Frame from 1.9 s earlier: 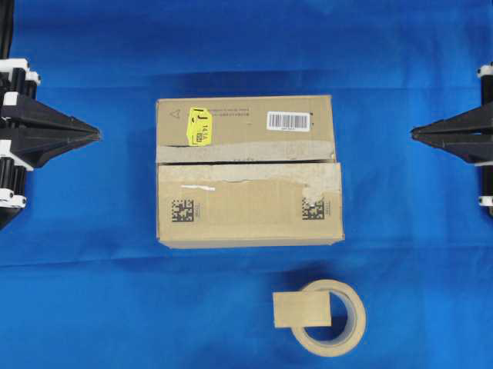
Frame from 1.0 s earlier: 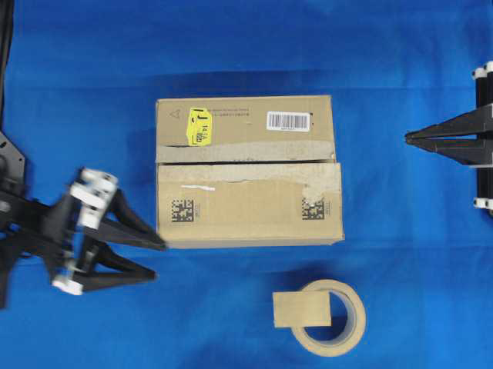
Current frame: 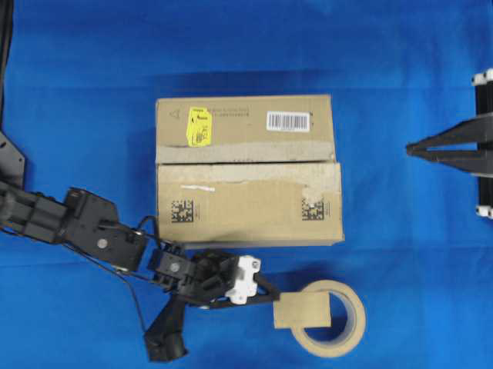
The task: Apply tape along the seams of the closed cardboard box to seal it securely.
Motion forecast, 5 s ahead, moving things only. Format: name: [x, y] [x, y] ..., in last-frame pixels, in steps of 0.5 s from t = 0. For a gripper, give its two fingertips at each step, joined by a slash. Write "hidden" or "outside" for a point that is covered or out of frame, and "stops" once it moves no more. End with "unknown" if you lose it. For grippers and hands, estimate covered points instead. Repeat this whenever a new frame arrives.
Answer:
beige piece of tape: [302, 309] [302, 309] [303, 310] [301, 297] [307, 257] [306, 175] [275, 151] [263, 150] [256, 154] [251, 157] [248, 159]
robot's left gripper: [284, 303]/[265, 305] [298, 311]/[279, 312] [287, 315]/[285, 315] [291, 311]/[289, 311] [299, 275]/[298, 275] [301, 180]/[300, 180] [274, 154]/[272, 155] [257, 152]/[255, 153] [246, 152]/[245, 153] [237, 166]/[235, 167] [229, 168]/[227, 169]
robot's right gripper: [419, 161]/[417, 142] [419, 163]/[417, 145] [419, 164]/[417, 145] [418, 164]/[416, 145] [414, 166]/[412, 147] [411, 167]/[409, 149] [408, 168]/[406, 150] [402, 170]/[400, 153] [397, 168]/[395, 151] [367, 160]/[366, 143] [291, 166]/[292, 114]

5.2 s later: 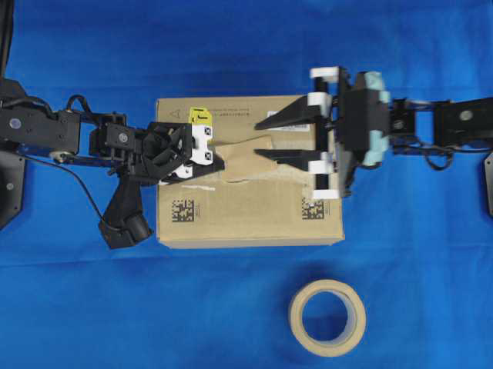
beige piece of tape: [247, 159] [246, 160] [245, 161] [243, 162] [241, 163] [239, 164] stops
robot's left gripper: [228, 168]/[226, 169] [228, 168]/[226, 169] [228, 168]/[227, 169] [225, 169]/[223, 170] [239, 161]/[215, 173] [237, 159]/[211, 172] [233, 161]/[207, 173] [231, 156]/[206, 169] [222, 129]/[218, 148] [232, 145]/[232, 149] [237, 161]/[237, 165]
robot's right gripper: [261, 162]/[262, 117] [245, 167]/[248, 126] [247, 178]/[250, 139] [248, 178]/[251, 139] [248, 179]/[251, 140] [250, 180]/[253, 141] [252, 180]/[255, 143] [263, 176]/[266, 138] [270, 152]/[271, 128] [248, 148]/[249, 133] [240, 156]/[241, 142]

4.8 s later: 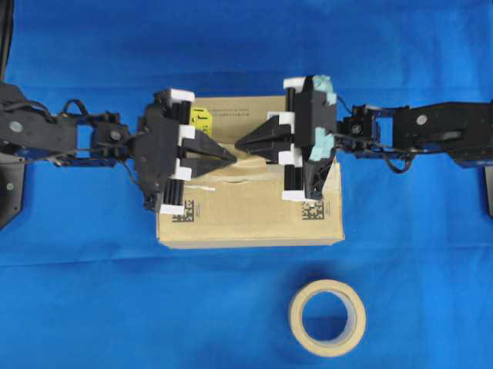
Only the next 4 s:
robot's left gripper: [240, 159]/[239, 162] [226, 160]/[226, 163] [217, 160]/[217, 163] [205, 157]/[204, 160] [236, 139]/[236, 143] [242, 159]/[242, 162] [236, 181]/[235, 184] [204, 174]/[204, 177] [196, 171]/[196, 175]
robot's right gripper: [240, 153]/[242, 138] [239, 163]/[240, 149] [251, 167]/[253, 153] [274, 163]/[275, 150] [256, 151]/[257, 137] [245, 164]/[246, 150] [249, 184]/[249, 170] [276, 183]/[278, 170] [295, 169]/[295, 154]

